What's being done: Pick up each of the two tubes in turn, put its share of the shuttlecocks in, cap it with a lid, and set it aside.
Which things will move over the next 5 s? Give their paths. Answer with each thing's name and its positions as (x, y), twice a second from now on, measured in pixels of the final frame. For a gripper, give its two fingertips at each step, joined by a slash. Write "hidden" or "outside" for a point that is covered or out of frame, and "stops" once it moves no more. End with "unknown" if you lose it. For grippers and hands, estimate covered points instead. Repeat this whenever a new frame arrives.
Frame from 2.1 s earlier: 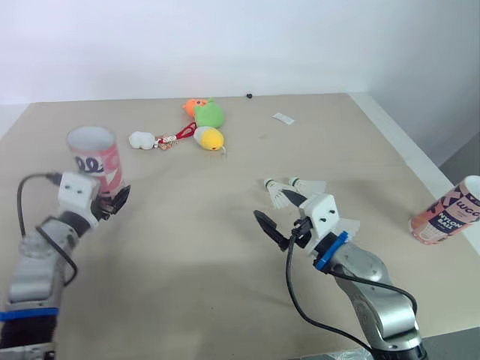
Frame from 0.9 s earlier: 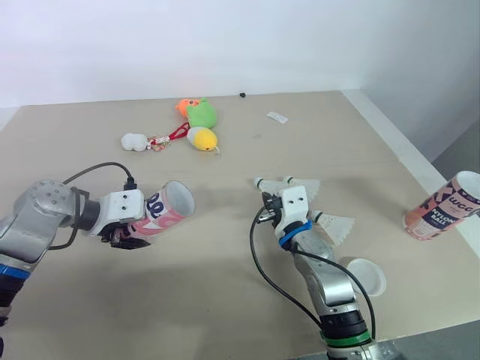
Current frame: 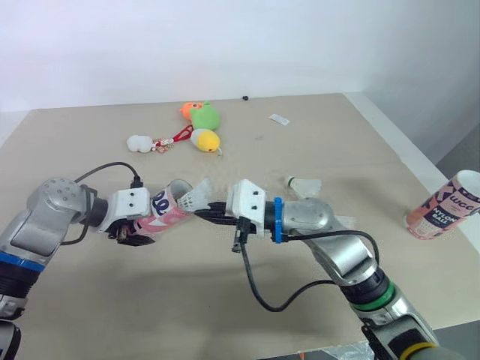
pink patterned tube: (163, 209) (169, 209) (170, 210) (171, 211) stops
white shuttlecock: (335, 226) (338, 226) (342, 223) (346, 221) (313, 187) (226, 194) hidden hidden hidden hidden hidden
white shuttlecock: (305, 187) (305, 187) (306, 189) (308, 190) (308, 191) (311, 191) (312, 191) (312, 191) (313, 191) (284, 180) (221, 176)
left gripper: (155, 241)/(147, 214) (158, 242)/(150, 214) (159, 243)/(151, 215) (161, 244)/(152, 216) (161, 245)/(153, 217) (164, 243)/(155, 215) stops
right gripper: (193, 213)/(197, 207) (245, 219)/(269, 191) (277, 219)/(294, 201) (310, 219)/(320, 211) (297, 196)/(302, 193) (220, 205)/(224, 200) (200, 219)/(209, 185) (279, 202)/(306, 190) (299, 193)/(316, 189) (275, 184)/(281, 181) (216, 190)/(221, 185)

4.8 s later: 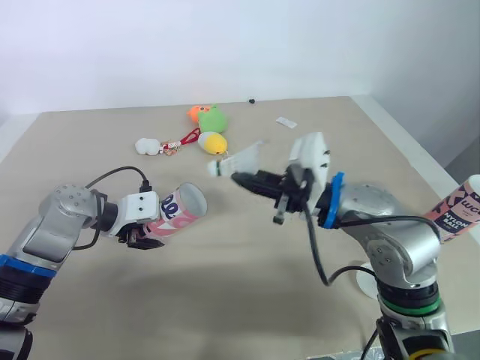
pink patterned tube: (175, 211) (173, 211) (175, 211) (173, 212) (191, 197) (209, 182) (219, 182) (223, 192) (227, 202) stops
white shuttlecock: (237, 163) (197, 195) (189, 201) hidden hidden (218, 158) (220, 165) (224, 176) (227, 187) stops
white round plastic lid: (376, 280) hidden (376, 280) hidden hidden (377, 281) (377, 281) (377, 280) (377, 280) (370, 266) (318, 169)
left gripper: (165, 245)/(156, 217) (165, 245)/(156, 217) (165, 245)/(156, 217) (164, 245)/(155, 218) (191, 232)/(180, 208) (219, 219)/(204, 198) (233, 218)/(217, 199) (239, 225)/(221, 207) (244, 232)/(226, 215) stops
right gripper: (231, 177)/(236, 173) (193, 210)/(198, 204) (206, 175)/(209, 161) (181, 205)/(181, 200) (202, 192)/(203, 172) (223, 179)/(224, 143) (257, 194)/(261, 156) (301, 228)/(306, 196) (345, 261)/(352, 237) (361, 257)/(365, 246) (310, 155)/(313, 148)

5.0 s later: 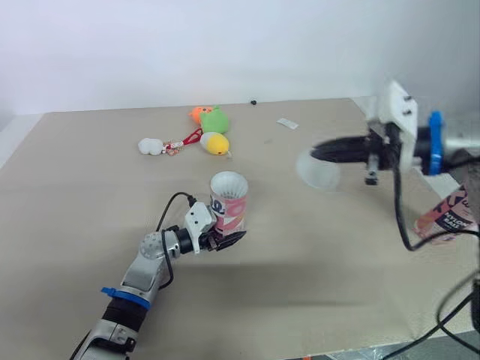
white round plastic lid: (318, 169) (233, 175) (230, 177) (231, 179) (230, 181) (228, 182) (227, 183) stops
right gripper: (310, 155)/(313, 148) (223, 160)/(226, 153) (220, 163)/(222, 156) (221, 166)/(221, 160) (220, 169)/(221, 162) (219, 171)/(220, 165) (217, 174)/(217, 167) (214, 176)/(215, 170) (213, 177)/(214, 171) (212, 178)/(213, 172) (211, 178)/(212, 164)

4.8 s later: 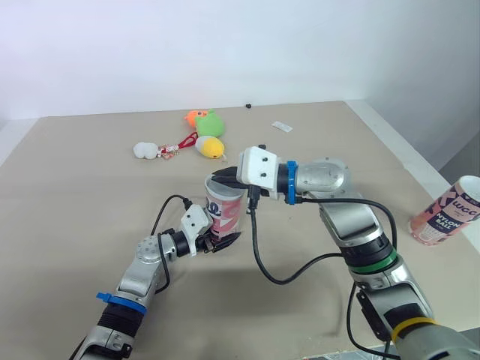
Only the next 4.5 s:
pink patterned tube: (223, 206) (227, 205) (229, 205) (231, 207) (232, 208) (225, 218) (228, 214) (229, 216) (291, 183) (369, 175)
white round plastic lid: (224, 186) (228, 185) (230, 186) (231, 187) (232, 188) (225, 200) (228, 195) (230, 198) (302, 163) (390, 154)
left gripper: (241, 232)/(223, 218) (245, 232)/(227, 217) (247, 234)/(229, 218) (248, 236)/(230, 219) (249, 238)/(231, 220) (228, 256)/(217, 227) (211, 262)/(206, 230) (219, 261)/(213, 228) (225, 220)/(215, 187) (251, 192)/(237, 160)
right gripper: (211, 178)/(212, 173) (212, 178)/(213, 151) (214, 180)/(215, 148) (217, 183)/(219, 157) (221, 186)/(222, 166) (252, 215)/(260, 179) (233, 254)/(246, 222) (217, 249)/(234, 219) (266, 209)/(292, 195) (335, 192)/(364, 187)

